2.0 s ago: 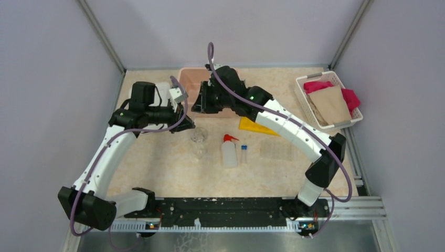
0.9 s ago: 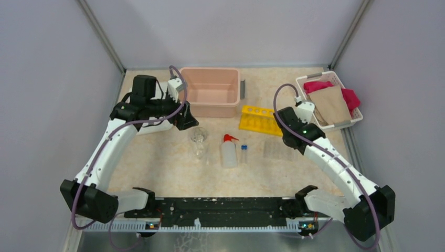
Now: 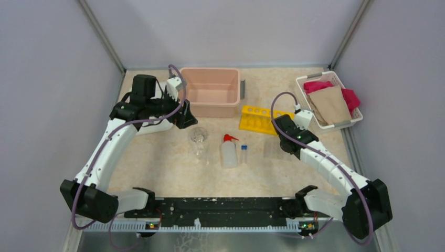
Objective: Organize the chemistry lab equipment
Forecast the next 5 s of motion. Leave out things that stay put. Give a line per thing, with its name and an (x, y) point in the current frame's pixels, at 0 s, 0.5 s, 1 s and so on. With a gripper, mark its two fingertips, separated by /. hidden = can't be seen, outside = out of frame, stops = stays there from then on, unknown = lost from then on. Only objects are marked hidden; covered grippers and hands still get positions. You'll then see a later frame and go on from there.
blue-capped test tube: (245, 154) (245, 154) (245, 154) (245, 154) (245, 154) (245, 154) (245, 154) (231, 141) (213, 123) (196, 115) (192, 116)
robot's left gripper: (185, 110)/(198, 121) (185, 110)/(197, 121) (185, 110)/(197, 120) (184, 110)/(197, 120) (178, 107)/(192, 116) (176, 107)/(191, 115) (176, 107)/(191, 115) (178, 108)/(192, 116) (187, 113)/(197, 122) (191, 118)/(198, 126) (194, 121)/(196, 123)
robot's right gripper: (294, 140)/(295, 140) (293, 142)/(295, 143) (290, 144)/(291, 145) (284, 139)/(292, 142) (252, 139)/(256, 139) (243, 148)/(247, 148) (244, 150)/(247, 150) (247, 146)/(247, 146) (218, 113)/(218, 113) (198, 108)/(198, 108) (192, 108)/(193, 108)

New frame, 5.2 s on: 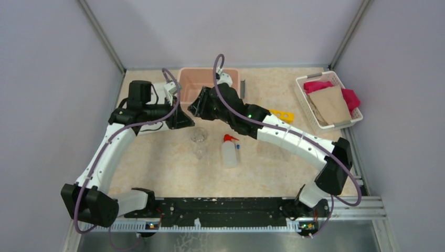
robot's left gripper: (194, 122)/(194, 123) (192, 124)/(193, 125) (192, 123)/(194, 126) (184, 112)/(195, 124) stops
robot's right gripper: (190, 107)/(195, 108) (190, 109)/(197, 110) (194, 111)/(195, 111) (249, 122)/(250, 122) (278, 140)/(279, 140) (282, 143)/(283, 143) (283, 143)/(284, 143) (284, 143)/(284, 143) (283, 142)/(283, 143) (282, 145)/(283, 145) (274, 142)/(281, 144)

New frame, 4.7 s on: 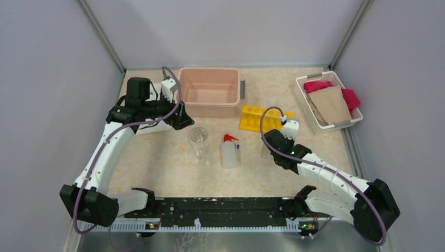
blue-capped test tube: (239, 154) (239, 154) (239, 154) (239, 154) (240, 145) (229, 132) (203, 118) (193, 117) (192, 120) (194, 121) (200, 121)
robot's left gripper: (182, 111)/(194, 122) (181, 108)/(193, 118) (180, 107)/(193, 117) (180, 107)/(193, 117) (180, 107)/(193, 117) (185, 109)/(196, 119) (191, 118)/(198, 127) (194, 122)/(197, 125) (194, 122)/(194, 124) (193, 127)/(194, 129) (187, 115)/(196, 127)
robot's right gripper: (279, 146)/(282, 147) (265, 129)/(272, 130) (240, 148)/(244, 148) (238, 149)/(241, 149) (241, 148)/(242, 148) (234, 122)/(234, 122) (199, 113)/(200, 113) (193, 109)/(193, 109) (193, 112)/(200, 113) (194, 115)/(197, 115) (209, 116)/(210, 117)

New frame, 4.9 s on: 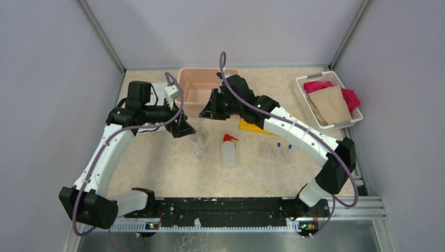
robot's left gripper: (188, 118)/(196, 131) (186, 112)/(196, 123) (185, 112)/(196, 122) (184, 112)/(195, 122) (184, 111)/(196, 121) (184, 111)/(196, 121) (184, 111)/(195, 121) (184, 111)/(195, 121) (182, 110)/(194, 120) stops
robot's right gripper: (202, 115)/(203, 115) (261, 132)/(262, 132) (272, 141)/(274, 141) (269, 139)/(270, 139) (268, 139)/(269, 139) (268, 137)/(269, 137) (270, 141)/(271, 142) (266, 141)/(271, 141) (260, 127)/(265, 127) (240, 143)/(244, 143) (230, 149)/(237, 148)

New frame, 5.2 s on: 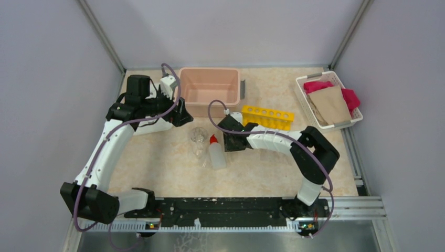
blue-capped test tube: (234, 152) (234, 152) (221, 120) (209, 117) (204, 116) (199, 119) (198, 121) (198, 123) hidden hidden hidden
robot's left gripper: (180, 109)/(193, 118) (180, 109)/(193, 118) (187, 114)/(198, 122) (197, 119)/(204, 127) (203, 125)/(205, 128) (202, 126)/(203, 128) (199, 127)/(200, 129) (199, 128)/(200, 130) (191, 121)/(200, 135) (188, 116)/(200, 127) (187, 116)/(200, 126)
robot's right gripper: (228, 149)/(235, 148) (233, 148)/(234, 148) (221, 113)/(222, 113) (207, 111)/(207, 111) (203, 109)/(203, 109) (195, 110)/(201, 111) (199, 115)/(204, 116) (199, 117)/(201, 117) (228, 125)/(230, 125) (271, 146)/(272, 146) (275, 149)/(276, 149)

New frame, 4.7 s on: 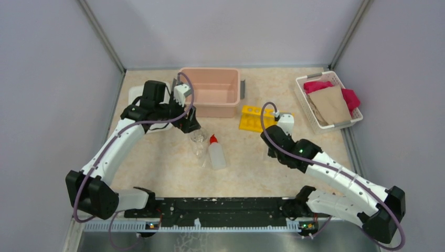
robot's left gripper: (188, 116)/(200, 127) (187, 116)/(200, 126) (187, 116)/(200, 126) (187, 115)/(199, 125) (186, 115)/(199, 125) (186, 113)/(199, 124) (186, 113)/(199, 123) (186, 112)/(199, 123) (186, 112)/(199, 123) (185, 112)/(198, 122) (170, 108)/(185, 114)
robot's right gripper: (273, 146)/(275, 146) (275, 150)/(276, 150) (275, 152)/(276, 152) (274, 151)/(275, 151) (274, 152)/(276, 152) (271, 150)/(278, 152) (271, 147)/(277, 148) (271, 146)/(277, 147) (272, 146)/(275, 147) (272, 145)/(277, 146) (223, 145)/(240, 143)

